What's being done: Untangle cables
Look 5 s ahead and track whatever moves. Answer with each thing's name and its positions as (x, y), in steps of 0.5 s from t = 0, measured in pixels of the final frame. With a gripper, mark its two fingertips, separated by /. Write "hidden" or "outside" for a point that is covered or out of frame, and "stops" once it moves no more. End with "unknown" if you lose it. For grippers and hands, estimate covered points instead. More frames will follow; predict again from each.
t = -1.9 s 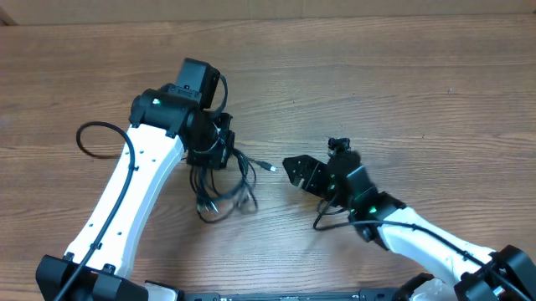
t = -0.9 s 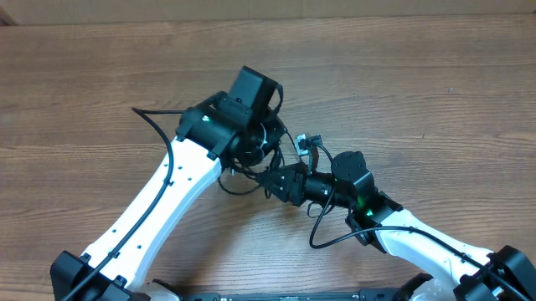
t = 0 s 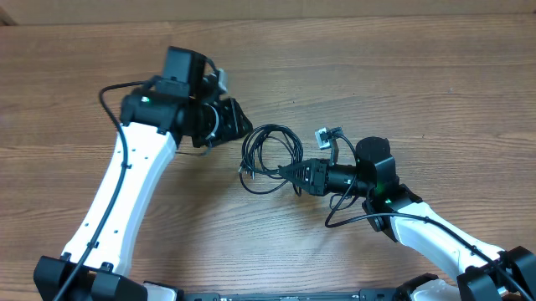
black cable bundle: (271, 157) (271, 160) (271, 161) (264, 160) (240, 149) (252, 150) (261, 159) (266, 165) stops
robot's left gripper: (240, 134)/(252, 130) (238, 149)/(247, 148) (242, 162)/(254, 161) (235, 169)/(236, 169) (220, 135)/(220, 135) (250, 139)/(250, 139) (264, 152)/(264, 152) (260, 152)/(263, 153) (238, 166)/(266, 160) (243, 188)/(258, 181) (245, 178)/(263, 167)
robot's right gripper: (282, 171)/(282, 171) (281, 174)/(281, 174) (281, 174)/(281, 174) (281, 177)/(286, 176) (300, 147)/(314, 144) (282, 153)/(298, 144) (283, 150)/(298, 143) (284, 153)/(284, 153) stops

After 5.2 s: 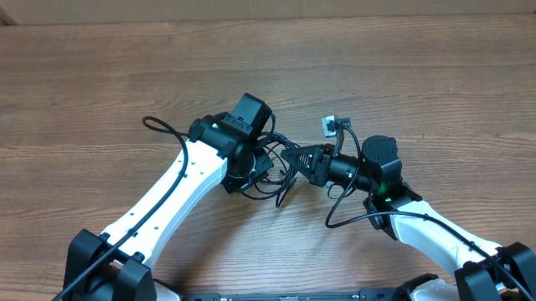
black cable bundle: (269, 165) (247, 152) (235, 146) (235, 146) (244, 156) (271, 164) (325, 164) (332, 169) (335, 171) (335, 173) (307, 168)
robot's left gripper: (253, 180)/(257, 177) (240, 163)/(240, 163) (220, 128)/(220, 128) (223, 133)/(223, 133) (238, 141)/(238, 140) (223, 130)/(223, 130) (144, 109)/(145, 108) (199, 125)/(209, 115) (270, 128)/(290, 124) (308, 166)/(322, 166) (281, 154)/(281, 154)
robot's right gripper: (284, 152)/(284, 152) (286, 165)/(289, 165) (282, 163)/(297, 162) (256, 179)/(268, 171) (252, 164)/(262, 162) (289, 173)/(289, 173) (349, 146)/(350, 147) (344, 174)/(370, 188) (369, 119)/(396, 134) (365, 136)/(395, 152) (351, 144)/(380, 159)

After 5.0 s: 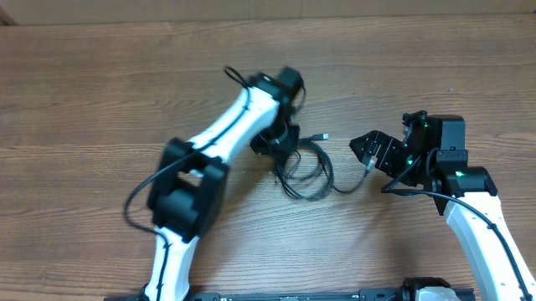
black cable bundle: (307, 168) (292, 126) (282, 135) (277, 140) (279, 136) (280, 133) (299, 128) (307, 136) (292, 132) (286, 118) (273, 134)
robot's left gripper: (281, 154)/(281, 154) (276, 106)/(276, 106) (274, 109)/(274, 109) (279, 113)/(279, 113) (279, 102)/(280, 102) (279, 119)/(279, 119) (235, 113)/(235, 113) (280, 159)/(280, 159) (242, 103)/(242, 103) (271, 106)/(272, 106) (247, 124)/(247, 124)
robot's right gripper: (351, 144)/(380, 159) (313, 127)/(326, 132) (277, 116)/(288, 125) (279, 101)/(284, 113) (266, 102)/(271, 114) (274, 106)/(274, 106) (305, 95)/(305, 95) (347, 60)/(344, 81) (333, 92)/(341, 112) (289, 121)/(299, 122) (326, 91)/(326, 91)

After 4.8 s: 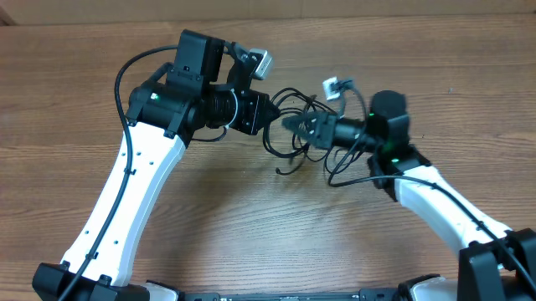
black cable bundle: (298, 130) (236, 141) (270, 113) (283, 140) (291, 181) (295, 207) (281, 170) (268, 134) (272, 133) (281, 130) (280, 116)
robot's left gripper: (276, 113)/(276, 113) (190, 137)/(191, 137) (254, 110)/(254, 110) (172, 159)/(214, 140) (246, 168)/(275, 161) (260, 203)/(261, 203) (249, 118)/(249, 118) (244, 107)/(244, 107) (253, 104)/(253, 104) (261, 108)/(261, 108) (198, 87)/(198, 87)
robot's right gripper: (286, 119)/(287, 119) (380, 83)/(380, 83) (345, 108)/(349, 116) (347, 104)/(355, 112) (371, 107)/(379, 123) (375, 113)/(383, 130) (361, 119)/(370, 132) (311, 128)/(323, 127) (292, 130)/(310, 127) (332, 116)/(352, 120) (397, 121)/(416, 134)

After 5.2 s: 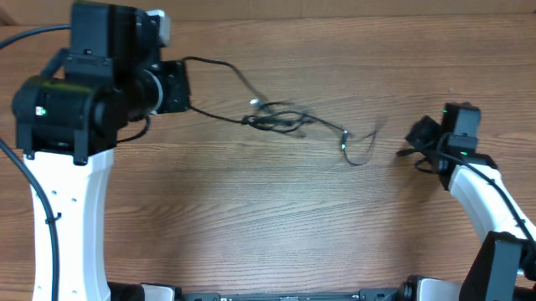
black cable bundle: (276, 115) (255, 127) (237, 137) (234, 136) (246, 139) (261, 143) (284, 147) (295, 148) (300, 145) (297, 139) (268, 140)
robot's left gripper: (178, 83)/(178, 83) (179, 73)/(180, 73) (209, 76)/(209, 76) (210, 76)/(210, 75) (213, 78)/(213, 78) (178, 99)/(192, 90) (216, 116)/(257, 103) (253, 129)/(287, 124) (274, 142)/(309, 138) (231, 165)/(262, 156) (178, 165)/(207, 151)
robot's right gripper: (419, 129)/(437, 144) (373, 113)/(397, 127) (260, 162)/(279, 149) (234, 167)/(256, 159) (225, 157)/(232, 156) (263, 148)/(263, 148) (290, 135)/(290, 135) (312, 116)/(312, 116) (316, 99)/(316, 99) (427, 30)/(427, 30) outside

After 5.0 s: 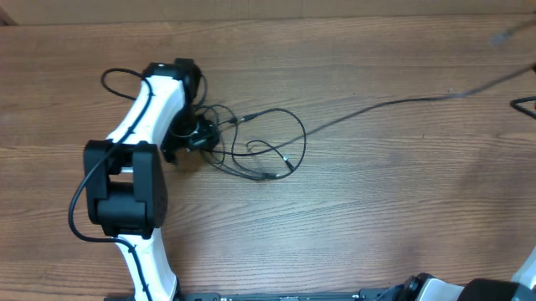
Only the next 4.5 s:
black cable bundle: (268, 140) (263, 145) (261, 149) (260, 153) (260, 153) (269, 151) (316, 141) (354, 134) stops
robot's left gripper: (178, 165)/(207, 151) (163, 166)/(192, 153) (164, 166)/(194, 152) (164, 166)/(195, 151) (168, 166)/(199, 150) (167, 165)/(200, 149) (167, 165)/(200, 148) (163, 161)/(194, 147) (186, 157)/(218, 136) (276, 135)/(308, 126)
robot's right gripper: outside (534, 105)/(534, 105) (422, 89)/(455, 115) (340, 100)/(365, 129) (309, 113)/(333, 130) (317, 119)/(320, 122) (366, 83)/(366, 83) (490, 29)/(490, 29) (426, 45)/(426, 45) (405, 52)/(405, 52)

